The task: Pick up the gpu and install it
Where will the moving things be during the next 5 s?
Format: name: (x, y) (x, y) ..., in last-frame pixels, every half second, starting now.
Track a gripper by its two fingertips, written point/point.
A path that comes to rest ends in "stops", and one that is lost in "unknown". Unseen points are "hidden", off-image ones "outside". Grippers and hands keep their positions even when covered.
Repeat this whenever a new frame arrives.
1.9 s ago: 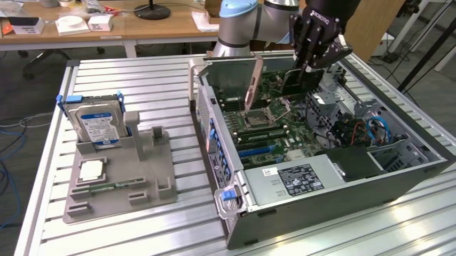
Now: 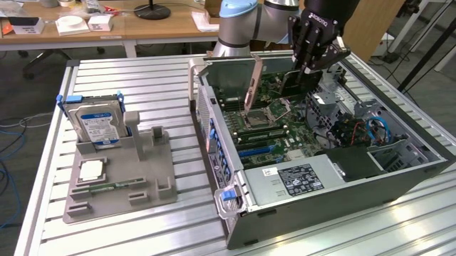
graphics card: (282, 85) (282, 85) (282, 85) (282, 85) (282, 85) (281, 85) (281, 87) (280, 90) (278, 93) (277, 97) (276, 100)
gripper: (294, 77)/(299, 82) (294, 77)/(299, 82) (294, 77)/(299, 82) (294, 77)/(299, 83) (294, 78)/(298, 84) (294, 80)/(297, 86) (293, 81)/(297, 86) (292, 84)/(296, 89) (291, 88)/(295, 93) (290, 91)/(293, 96) (289, 95)/(292, 100)

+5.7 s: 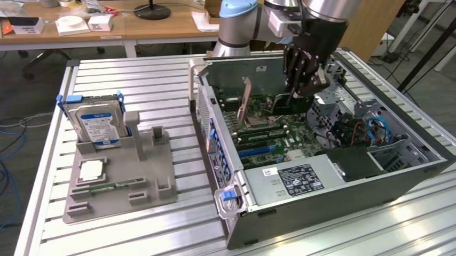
graphics card: (274, 105) (274, 107) (273, 108) (273, 110) (271, 113) (270, 116) (269, 119) (269, 121) (268, 124) (266, 129) (263, 132)
gripper: (287, 99)/(290, 105) (286, 102)/(289, 108) (286, 103)/(289, 108) (285, 104)/(288, 109) (284, 107)/(287, 112) (283, 110)/(286, 115) (282, 113)/(285, 118) (281, 114)/(284, 120) (281, 116)/(284, 121) (277, 123)/(280, 128) (274, 126)/(277, 131)

